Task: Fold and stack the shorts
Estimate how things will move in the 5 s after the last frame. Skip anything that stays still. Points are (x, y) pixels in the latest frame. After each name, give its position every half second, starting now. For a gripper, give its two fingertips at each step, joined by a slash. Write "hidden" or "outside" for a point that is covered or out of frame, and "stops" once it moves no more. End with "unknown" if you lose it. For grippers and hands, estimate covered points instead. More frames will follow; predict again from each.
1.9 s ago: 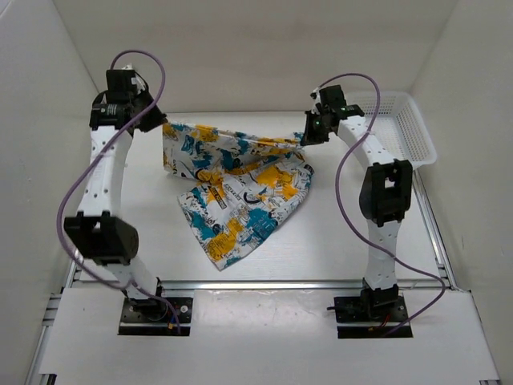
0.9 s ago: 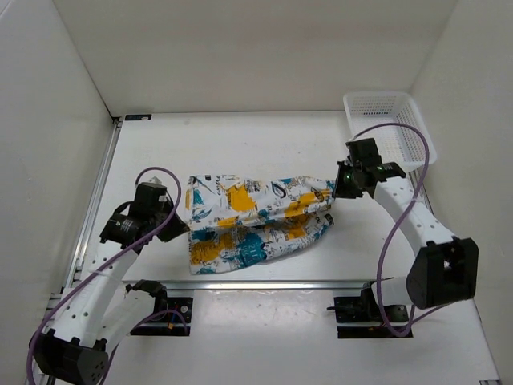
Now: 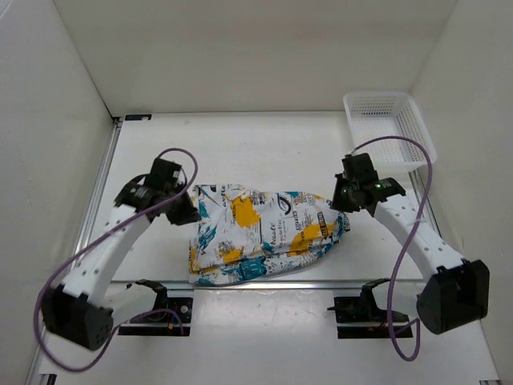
white, teal and yellow patterned shorts: (260, 233) (258, 233) (247, 218) (249, 211) (251, 203) stops
robot's left gripper: (197, 219)/(200, 217) (212, 214)/(212, 214) (220, 180)/(220, 180) (200, 150)/(210, 147) (175, 206)/(187, 199) (186, 232)/(199, 223) (188, 236)/(202, 227) (191, 238)/(200, 232) (193, 225)/(193, 225) (189, 228)/(189, 228) (188, 206)/(188, 206)
robot's right gripper: (332, 206)/(332, 206) (312, 228)/(312, 228) (297, 198)/(297, 198) (303, 194)/(305, 194) (310, 175)/(319, 176) (315, 185)/(324, 187) (316, 186)/(325, 187) (316, 186)/(325, 188) (316, 186)/(326, 188) (317, 189)/(326, 190) (321, 195)/(337, 201)

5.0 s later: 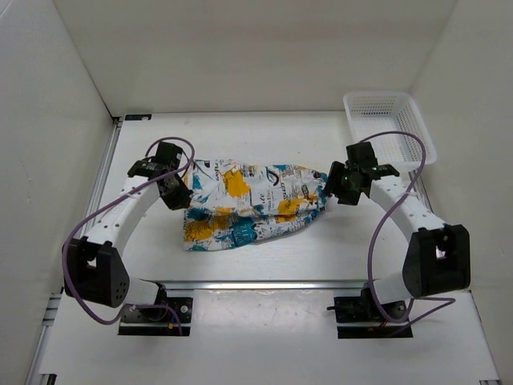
white, teal and yellow patterned shorts: (251, 203) (249, 202) (248, 199) (248, 206) (248, 208) (248, 209) (248, 210) (249, 214) (254, 214) (255, 213) (267, 209)
robot's left gripper: (188, 206)/(188, 206) (186, 202)/(186, 202) (176, 175)/(176, 175) (179, 223)/(179, 223) (180, 243)/(192, 233) (191, 209)/(195, 206) (199, 229)/(199, 229) (203, 216)/(203, 216) (197, 216)/(198, 215) (181, 219)/(181, 219) (193, 219)/(194, 218)
robot's right gripper: (321, 195)/(337, 201) (318, 200)/(320, 200) (319, 165)/(319, 165) (323, 193)/(323, 193) (320, 201)/(332, 204) (321, 187)/(322, 188) (310, 215)/(310, 215) (305, 214)/(325, 219) (321, 204)/(343, 211) (320, 217)/(327, 219) (330, 211)/(330, 211)

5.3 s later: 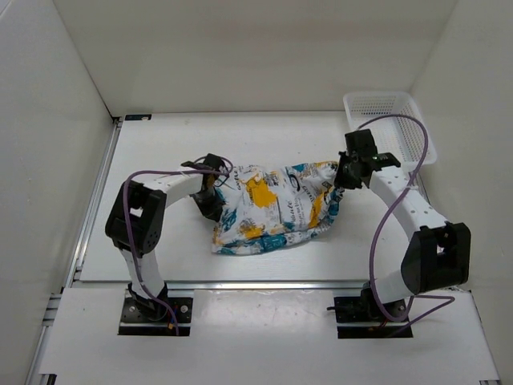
white, teal and yellow patterned shorts: (273, 207) (267, 209) (261, 210) (253, 210) (248, 211) (245, 211) (244, 210) (244, 209) (244, 209) (244, 209) (233, 210)
robot's left gripper: (217, 220)/(217, 220) (224, 218)/(224, 218) (199, 216)/(199, 216) (206, 209)/(206, 208) (206, 208)/(206, 208) (207, 208)/(207, 208) (206, 208)/(207, 208) (203, 194)/(213, 190) (223, 207)/(240, 203) (233, 201)/(233, 201) (221, 193)/(221, 193)
robot's right gripper: (337, 185)/(337, 185) (306, 176)/(306, 176) (279, 187)/(279, 187) (263, 186)/(263, 186) (246, 189)/(246, 189) (224, 192)/(231, 190) (245, 194)/(250, 193) (268, 192)/(286, 191) (276, 194)/(294, 196) (270, 202)/(286, 204) (269, 203)/(280, 205)

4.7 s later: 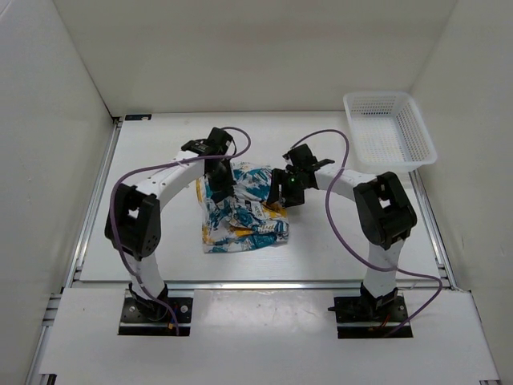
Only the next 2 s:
white, teal and yellow patterned shorts: (243, 209) (228, 210) (222, 210) (235, 209) (238, 209)
robot's left gripper: (231, 195)/(231, 195) (213, 199)/(213, 199) (208, 200)/(208, 200) (221, 200)/(221, 200) (210, 210)/(222, 208)
robot's right gripper: (268, 203)/(283, 205) (261, 203)/(276, 205) (255, 211)/(255, 211) (274, 206)/(282, 206) (283, 205)/(304, 205)

